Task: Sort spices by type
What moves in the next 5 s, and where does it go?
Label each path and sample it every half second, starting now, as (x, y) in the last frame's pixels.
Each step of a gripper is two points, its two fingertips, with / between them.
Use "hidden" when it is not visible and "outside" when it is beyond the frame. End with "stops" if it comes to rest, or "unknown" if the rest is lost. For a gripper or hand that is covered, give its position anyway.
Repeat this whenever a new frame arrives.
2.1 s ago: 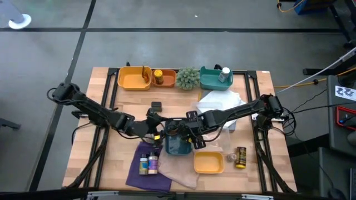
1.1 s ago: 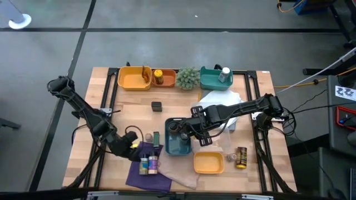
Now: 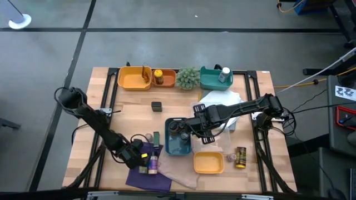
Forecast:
green-label spice jar with black cap: (144, 164) (144, 162) (144, 159) (149, 151) (160, 140) (167, 139) hidden hidden hidden hidden hidden
robot's left gripper: (140, 162)/(147, 165) (141, 160)/(148, 164) (143, 161)/(146, 163) (149, 151)/(151, 154) (160, 134)/(162, 139) (171, 133)/(173, 138) (174, 133)/(176, 138) (176, 132)/(178, 136) (177, 133)/(179, 137) stops
robot's right gripper: (200, 130)/(198, 120) (200, 130)/(198, 120) (200, 132)/(198, 122) (185, 134)/(183, 124) (178, 134)/(176, 124) (178, 130)/(176, 120) stops

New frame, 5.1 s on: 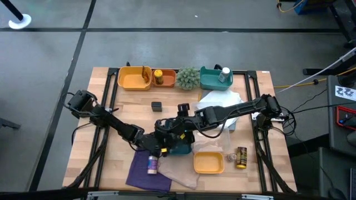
black rectangular tin: (157, 107) (157, 107) (157, 107) (157, 107) (157, 107) (157, 107) (167, 103) (185, 96) (196, 102) hidden hidden
robot's left gripper: (176, 132)/(179, 140) (174, 123)/(176, 131) (161, 99)/(164, 107) (158, 97)/(159, 105) (157, 100)/(158, 107) (157, 103)/(157, 107) (162, 101)/(162, 104) (180, 93)/(181, 96) (199, 101)/(199, 104) (200, 107)/(200, 110) (199, 108)/(199, 111)
robot's right gripper: (177, 128)/(176, 118) (183, 123)/(182, 112) (191, 118)/(190, 107) (196, 118)/(196, 107) (202, 113)/(203, 102) (214, 108)/(216, 97) (221, 112)/(225, 103) (219, 119)/(223, 110) (217, 119)/(220, 110) (218, 122)/(220, 113) (217, 124)/(219, 115)

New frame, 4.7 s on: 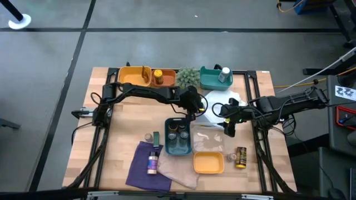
robot's right gripper: (217, 124)/(219, 115) (217, 124)/(219, 115) (217, 124)/(219, 115) (217, 124)/(219, 115) (218, 124)/(219, 116) (219, 130)/(220, 121) (229, 145)/(230, 137) (232, 158)/(234, 148) (232, 160)/(234, 151) stops

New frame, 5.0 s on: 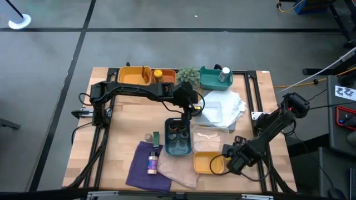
robot's left gripper: (197, 103)/(197, 110) (198, 105)/(198, 112) (195, 105)/(195, 112) (193, 105)/(193, 112) (193, 105)/(193, 112) (192, 106)/(192, 112) (192, 106)/(192, 112) (192, 106)/(192, 112) (182, 105)/(182, 111) (153, 122)/(153, 128) (145, 128)/(145, 135)
robot's right gripper: (231, 162)/(233, 153) (230, 161)/(232, 153) (231, 163)/(233, 156) (233, 167)/(234, 160) (220, 163)/(222, 155) (215, 164)/(216, 156) (214, 165)/(214, 158) (213, 167)/(214, 156) stops

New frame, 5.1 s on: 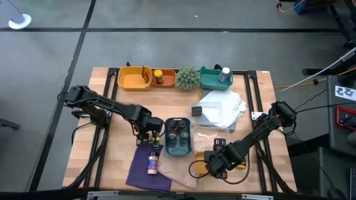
robot's left gripper: (145, 129)/(145, 135) (146, 132)/(145, 138) (147, 133)/(147, 139) (151, 134)/(150, 140) (153, 135)/(152, 141) (153, 135)/(153, 141) (153, 135)/(153, 141) (153, 133)/(152, 142) (154, 134)/(153, 143) (151, 135)/(151, 140) (157, 132)/(156, 138)

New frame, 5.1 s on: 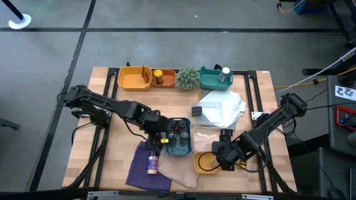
robot's left gripper: (161, 132)/(161, 138) (195, 138)/(194, 145) (210, 155)/(209, 162) (206, 156)/(205, 163) (201, 157)/(200, 163) (200, 156)/(199, 163) (202, 157)/(200, 164) (204, 156)/(202, 164) (204, 156)/(202, 164) (204, 156)/(202, 163) (201, 155)/(199, 163)
robot's right gripper: (218, 157)/(218, 145) (221, 150)/(221, 138) (226, 142)/(226, 130) (230, 138)/(230, 126) stops

